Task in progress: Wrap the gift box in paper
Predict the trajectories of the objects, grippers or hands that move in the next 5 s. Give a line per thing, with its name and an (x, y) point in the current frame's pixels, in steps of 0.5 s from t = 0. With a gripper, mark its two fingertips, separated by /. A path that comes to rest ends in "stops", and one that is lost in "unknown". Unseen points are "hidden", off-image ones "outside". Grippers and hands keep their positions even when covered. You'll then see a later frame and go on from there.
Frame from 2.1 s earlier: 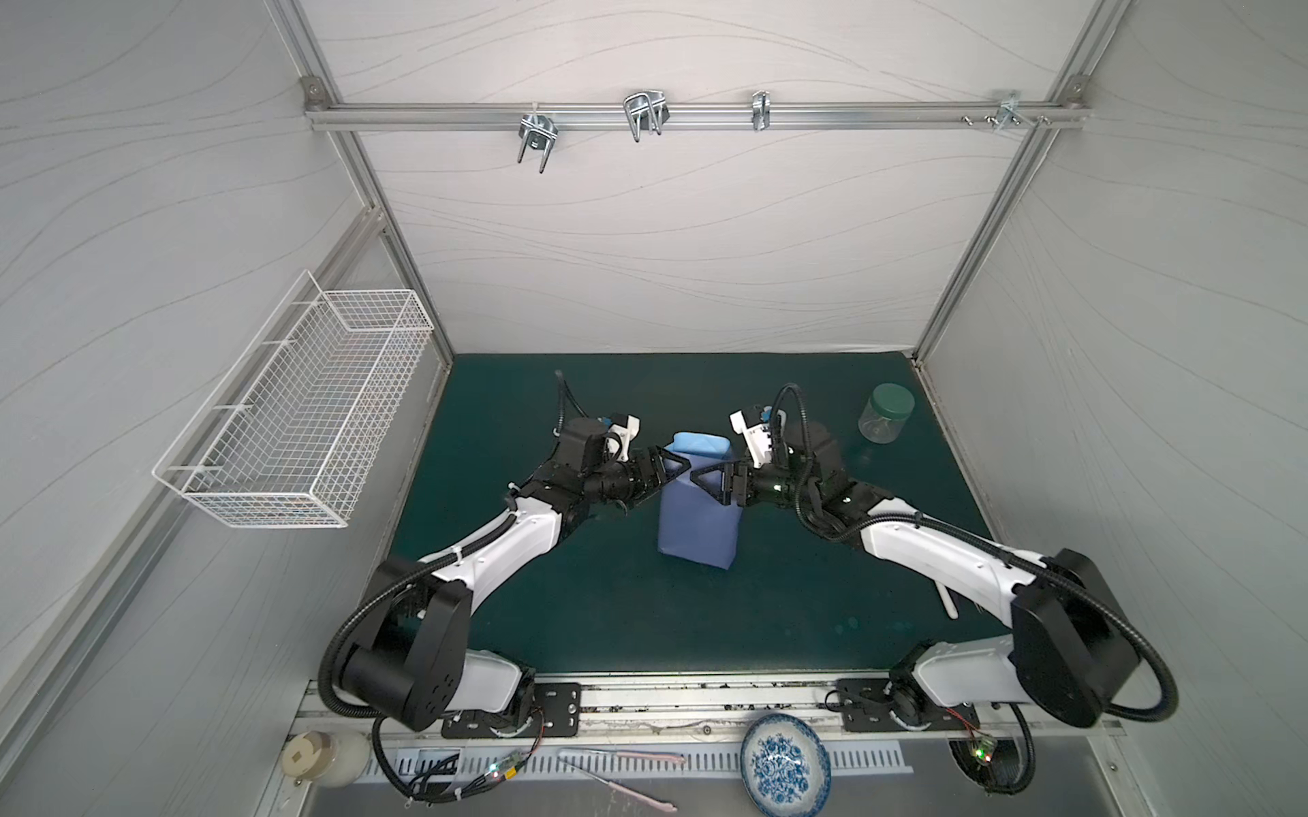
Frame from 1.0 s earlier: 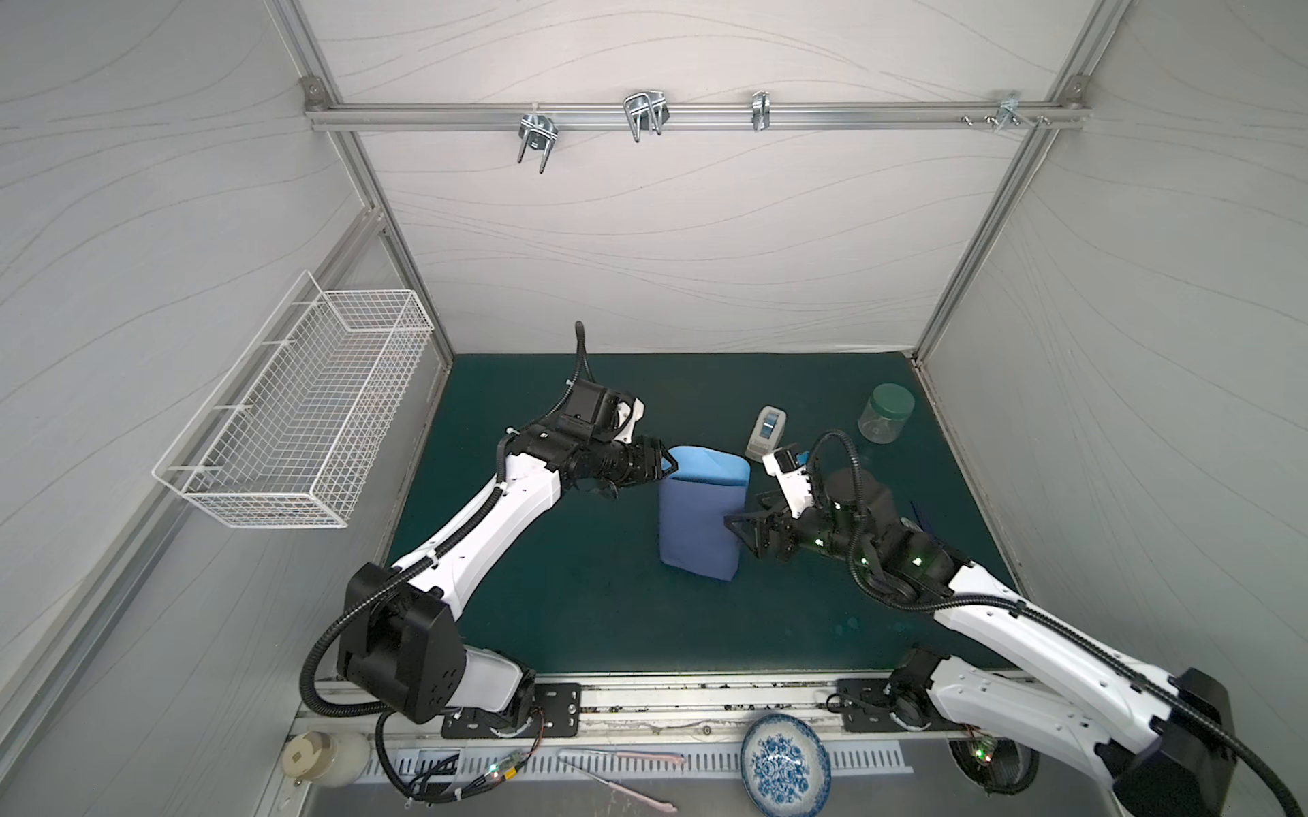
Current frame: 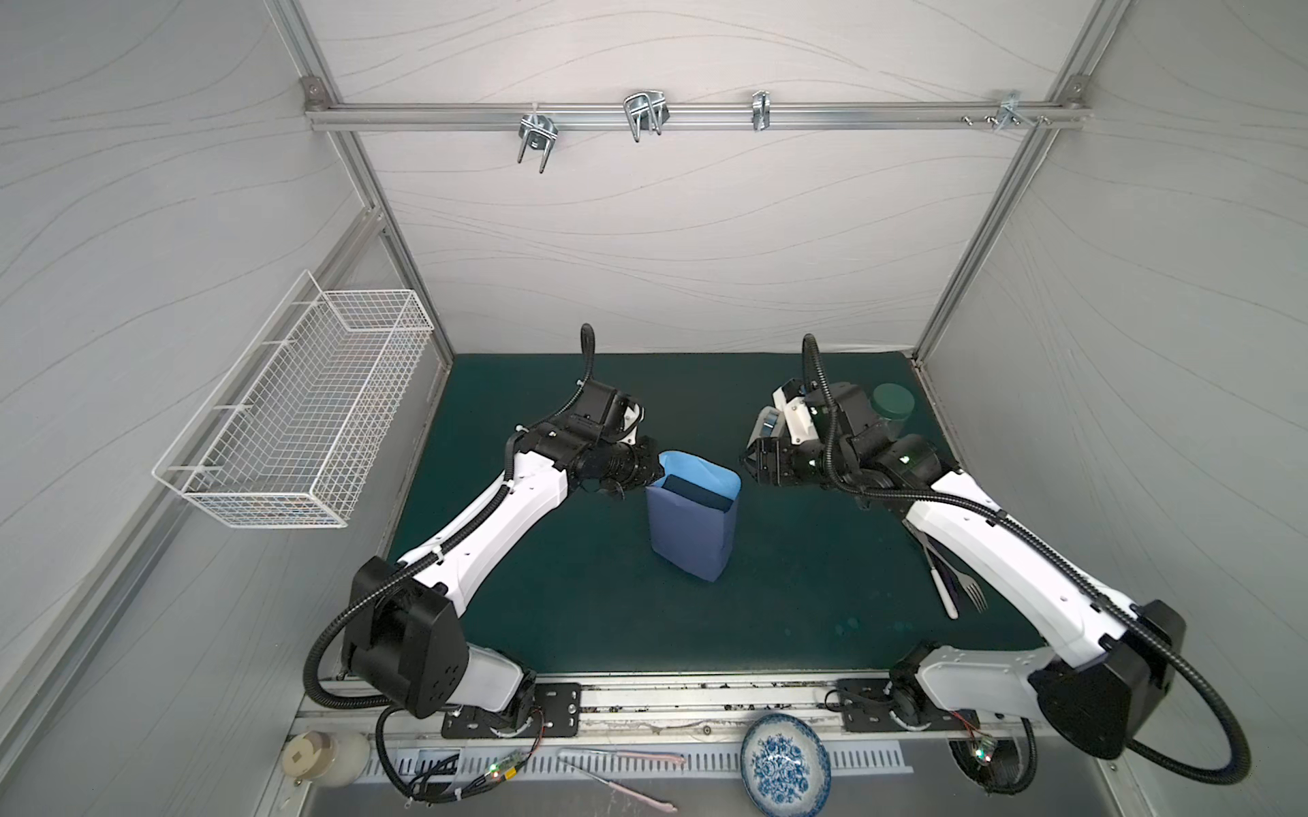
robot's left gripper: (662, 471)/(662, 471) (645, 478)/(646, 478) (647, 477)/(647, 477) (646, 469)/(663, 463) (633, 458)/(674, 452) (640, 451)/(677, 436) (642, 459)/(678, 450) (649, 460)/(686, 456) (651, 459)/(686, 454) (652, 471)/(682, 466) (649, 474)/(684, 468)
robot's right gripper: (740, 460)/(777, 457) (748, 476)/(786, 467) (704, 538)/(736, 511) (702, 502)/(731, 485) (708, 489)/(733, 477) (715, 471)/(747, 465) (703, 463)/(736, 457) (705, 466)/(729, 461) (706, 469)/(728, 464) (705, 456)/(733, 452) (707, 479)/(730, 474)

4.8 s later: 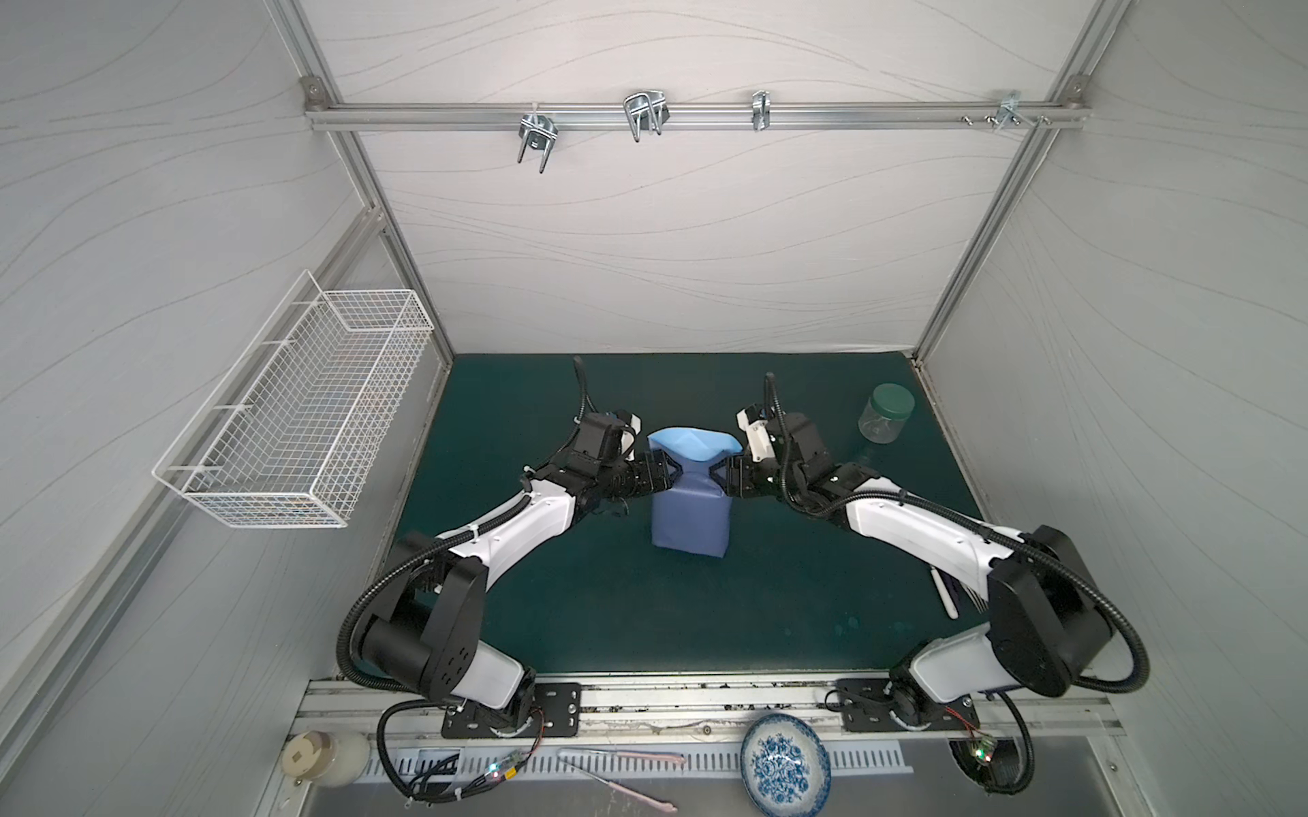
robot's left gripper: (648, 477)/(681, 470) (648, 482)/(678, 478) (641, 475)/(664, 472) (653, 470)/(662, 470) (656, 470)/(656, 470) (655, 470)/(655, 470) (654, 470)/(655, 470) (655, 470)/(655, 470) (654, 473)/(661, 473) (622, 467)/(653, 463) (626, 488)/(649, 476)

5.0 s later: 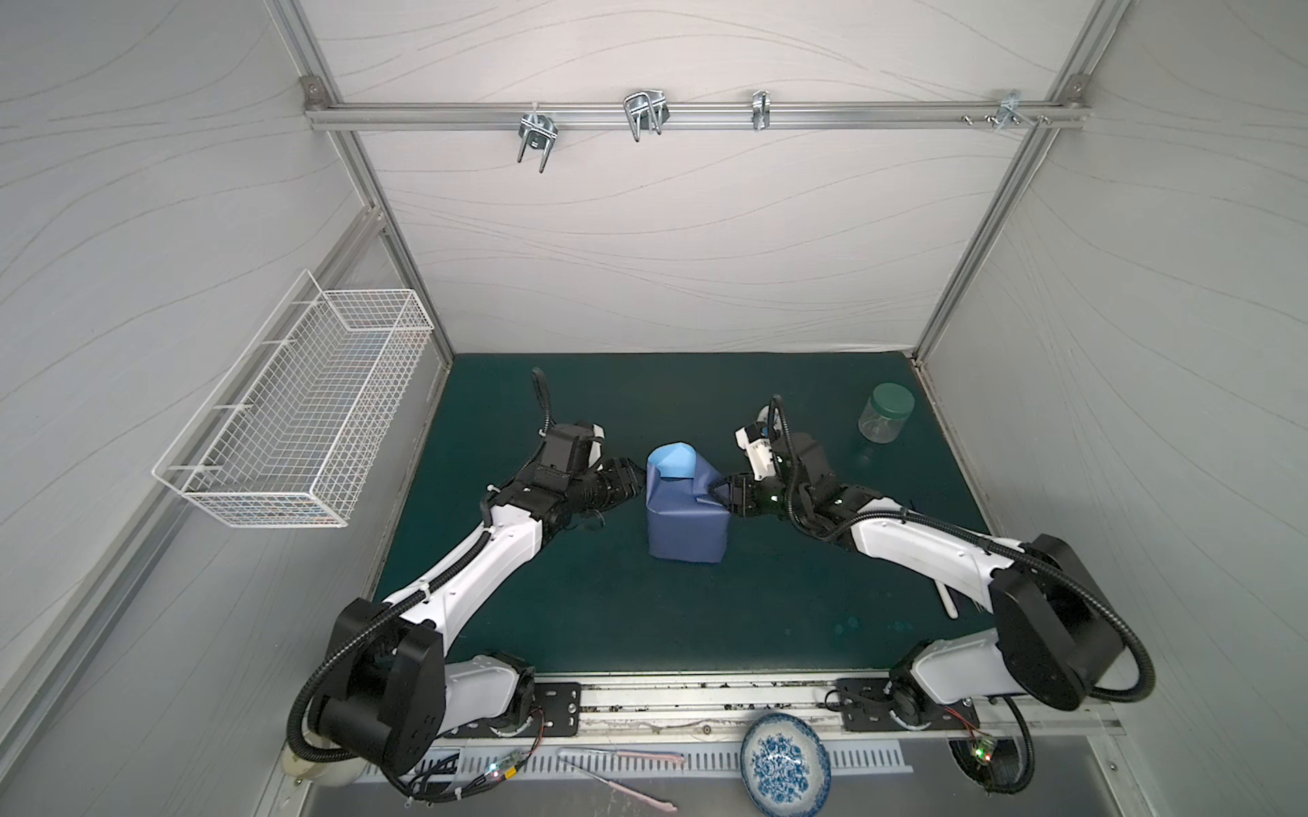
robot's left gripper: (626, 488)/(649, 476) (648, 492)/(671, 482) (651, 495)/(673, 488) (649, 495)/(672, 490) (649, 496)/(672, 492) (645, 497)/(672, 493) (643, 468)/(672, 485) (605, 447)/(640, 475) (608, 466)/(639, 476) (627, 480)/(655, 497) (644, 478)/(664, 504)
robot's right gripper: (708, 491)/(722, 488) (709, 491)/(723, 489) (709, 489)/(726, 483) (700, 482)/(708, 474) (688, 477)/(694, 464) (691, 484)/(694, 476) (693, 484)/(694, 482) (695, 486)/(695, 486) stops

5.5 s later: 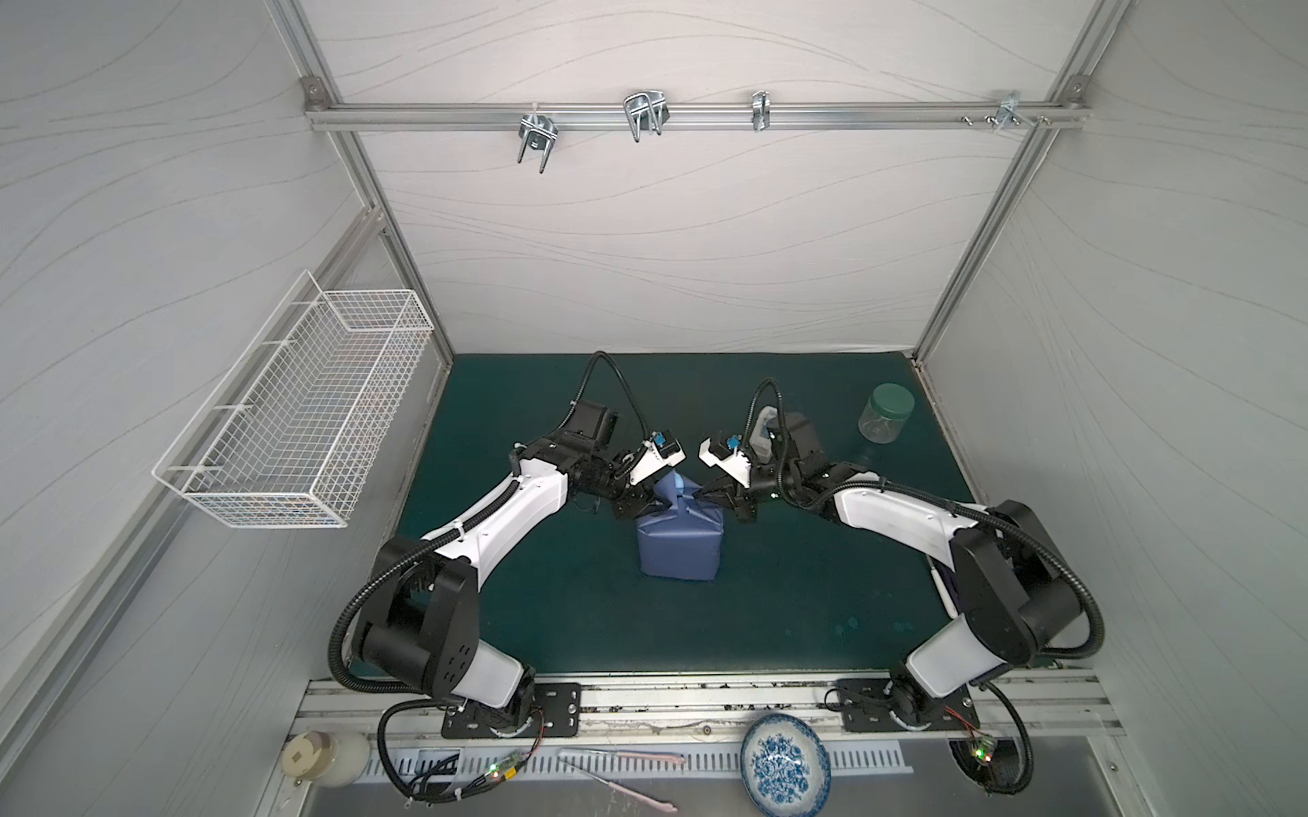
gift box in blue wrapping paper: (681, 531) (686, 537) (692, 542) (697, 547) (703, 551) (708, 557) (710, 562) stops
robot's left gripper: (663, 487)/(670, 505) (670, 501)/(670, 502) (673, 505)/(673, 506) (679, 511)/(679, 512) (684, 516)/(684, 517) (686, 509)/(686, 532) (633, 504)/(677, 543) (654, 532)/(699, 520) (664, 559)/(703, 542) stops
robot's right gripper: (691, 495)/(691, 495) (691, 495)/(691, 495) (699, 496)/(702, 483) (708, 481)/(733, 475) (699, 493)/(733, 492) (714, 522)/(747, 521) (717, 529)/(748, 526) (721, 532)/(752, 528) (720, 533)/(753, 528) (715, 541)/(749, 535) (717, 552)/(749, 546)

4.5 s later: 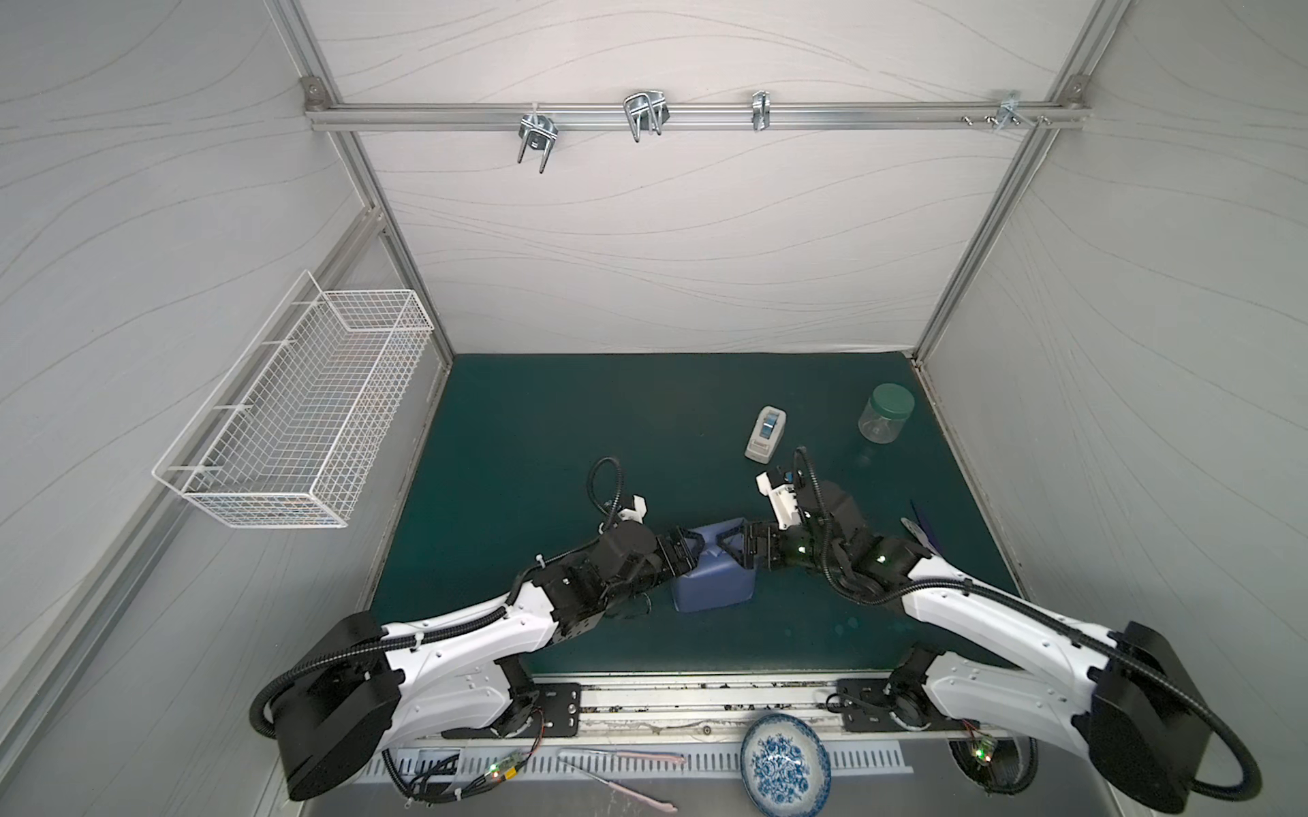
robot's right gripper: (715, 541)/(749, 535) (717, 552)/(749, 546) (752, 496)/(783, 500) (769, 442)/(781, 450) (763, 435)/(771, 441) (758, 433)/(762, 437) (760, 435)/(760, 435) (759, 433)/(759, 433) (757, 434)/(757, 434) (753, 441)/(753, 441) (748, 459)/(748, 459)

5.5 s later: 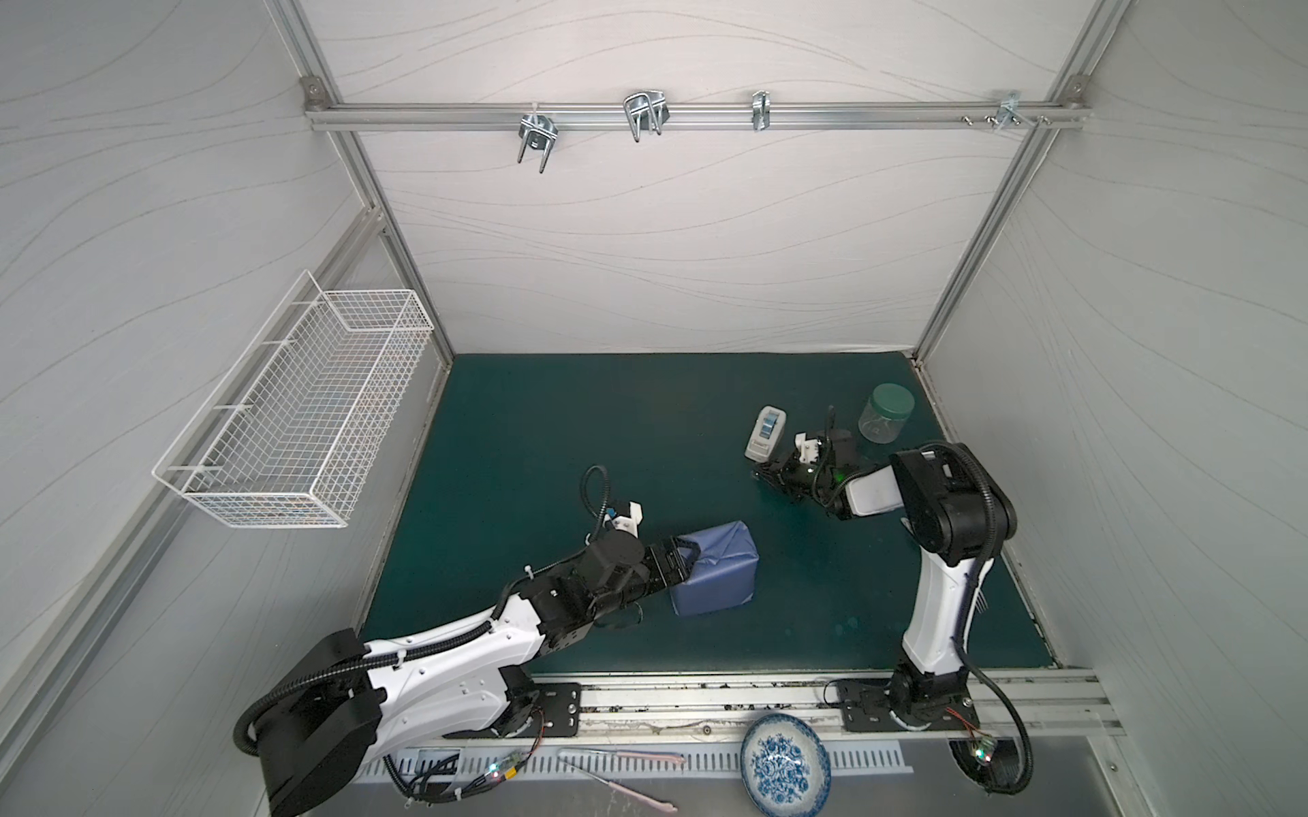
piece of clear tape: (752, 468) (744, 487) (730, 521) (714, 549) stops
robot's right gripper: (755, 467)/(755, 468) (767, 449)/(767, 449) (717, 547)/(717, 547) (711, 554)/(711, 554) (713, 555)/(713, 555) (710, 555)/(710, 555) (708, 554)/(713, 550) (707, 553)/(716, 543) (717, 547)/(726, 537) (710, 551)/(710, 551) (704, 537)/(706, 535)

